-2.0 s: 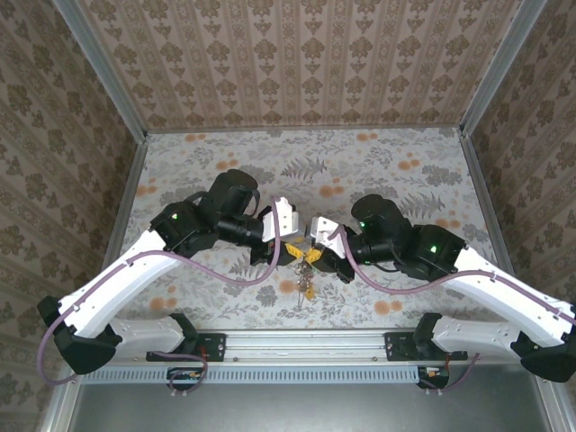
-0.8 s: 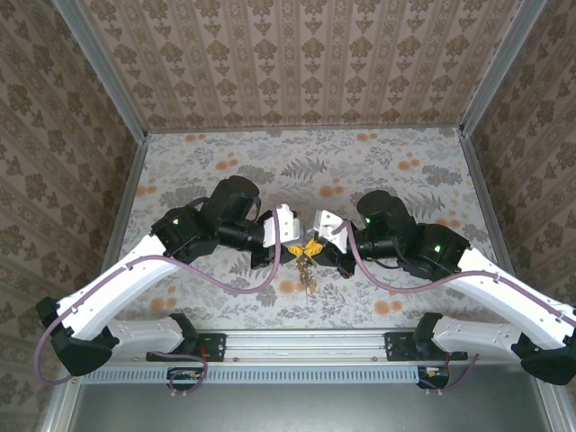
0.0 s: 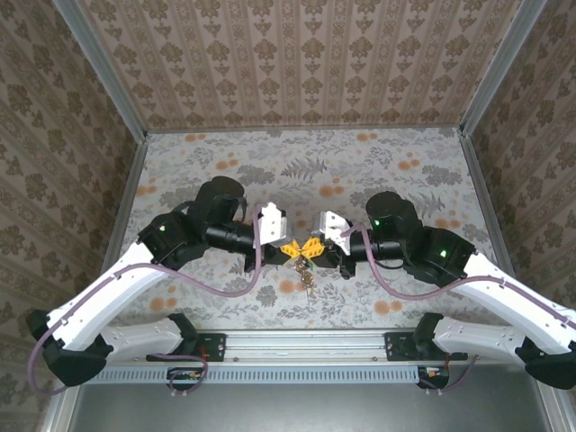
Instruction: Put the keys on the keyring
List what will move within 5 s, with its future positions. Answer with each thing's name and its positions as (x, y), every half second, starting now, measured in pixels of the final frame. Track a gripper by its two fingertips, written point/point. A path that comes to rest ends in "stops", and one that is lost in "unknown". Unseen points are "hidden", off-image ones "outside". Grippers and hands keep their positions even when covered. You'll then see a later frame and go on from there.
metal keyring plate with keys: (306, 278) (303, 280) (303, 280) (305, 278) (306, 277) (310, 273) (315, 268) (310, 273) stops
key with green tag: (308, 264) hidden hidden hidden (309, 260) (315, 261) (322, 262) (321, 263) (320, 263) hidden hidden
robot's left gripper: (299, 254)/(299, 254) (301, 257)/(301, 257) (304, 253)/(304, 253) (304, 249)/(304, 249) (307, 250)/(307, 250) (309, 251)/(309, 251) (306, 239)/(305, 252) (304, 243)/(303, 252) (306, 244)/(306, 252) (307, 249)/(307, 249) (308, 250)/(308, 250)
robot's right gripper: (303, 254)/(303, 252) (301, 261)/(301, 254) (305, 257)/(306, 252) (305, 256)/(305, 247) (308, 253)/(309, 244) (310, 249)/(311, 244) (313, 244)/(313, 243) (313, 247)/(313, 246) (311, 249)/(311, 248) (311, 251)/(312, 245) (316, 250)/(316, 249)

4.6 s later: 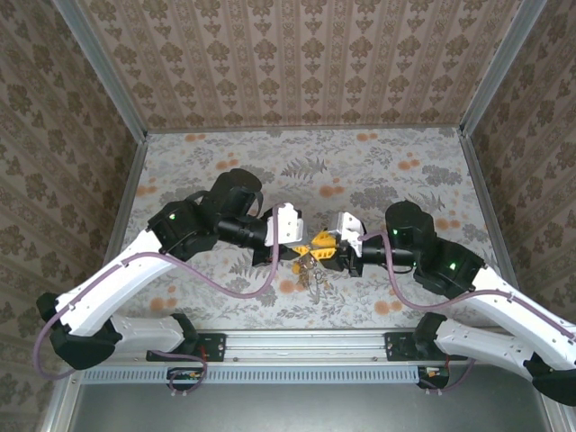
metal keyring plate with keys: (311, 274) (307, 274) (304, 274) (304, 273) (310, 272) (304, 273) (297, 272) (293, 272) (294, 275) (299, 276) (304, 275)
robot's left gripper: (307, 250)/(307, 250) (309, 251)/(309, 251) (309, 249)/(309, 249) (306, 245)/(306, 245) (306, 246)/(306, 246) (305, 245)/(305, 245) (296, 236)/(296, 245) (301, 238)/(301, 248) stops

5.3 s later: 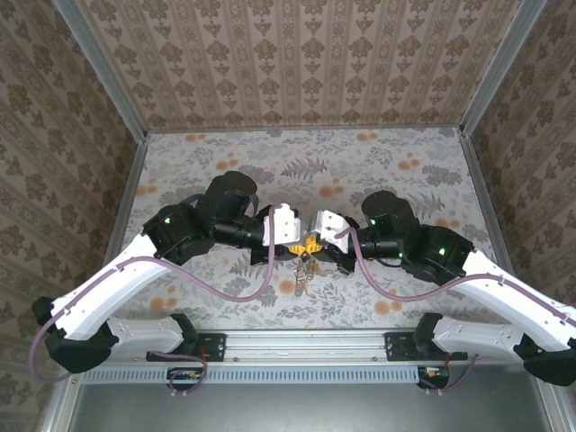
metal keyring plate with keys: (303, 275) (299, 273) (296, 271) (293, 269) (295, 271) (296, 271) (299, 267) (307, 274) (302, 273) (303, 271) (306, 270)

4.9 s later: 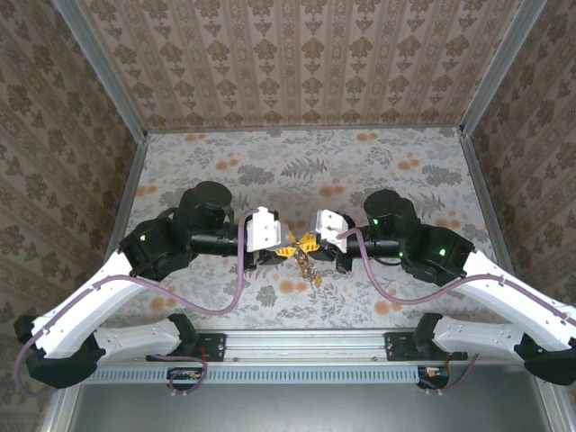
metal keyring plate with keys: (307, 270) (303, 271) (298, 273) (299, 273) (297, 274) (290, 269) (289, 264) (288, 251) (285, 253) (292, 257) (294, 256)
robot's left gripper: (294, 242)/(294, 251) (298, 243)/(298, 247) (296, 246)/(296, 246) (297, 247)/(297, 247) (297, 240)/(297, 240) (300, 239)/(300, 239) (300, 237)/(300, 237) (283, 218)/(283, 218) (272, 235)/(272, 235) (298, 217)/(298, 217) (297, 214)/(311, 226)
robot's right gripper: (300, 245)/(300, 244) (300, 245)/(300, 244) (299, 249)/(300, 244) (300, 253)/(300, 247) (305, 259)/(305, 251) (301, 260)/(301, 252) (300, 259)/(299, 252) (306, 253)/(310, 235) (318, 240)/(341, 208) (346, 220)/(378, 202) (359, 210)/(392, 198)

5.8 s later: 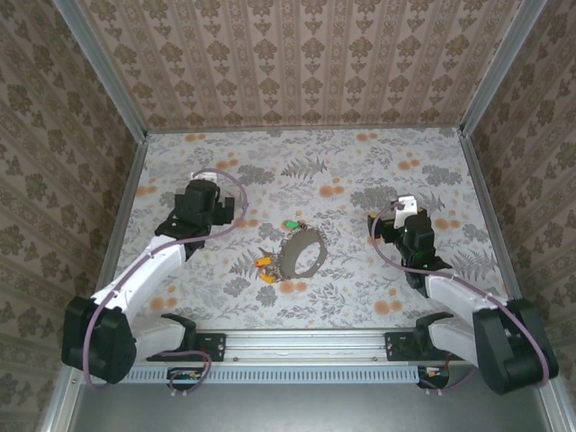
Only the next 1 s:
robot's left gripper: (190, 199)/(225, 201) (169, 201)/(202, 199) (166, 205)/(198, 203)
robot's right gripper: (375, 213)/(408, 209) (380, 210)/(411, 207) (386, 196)/(417, 196)

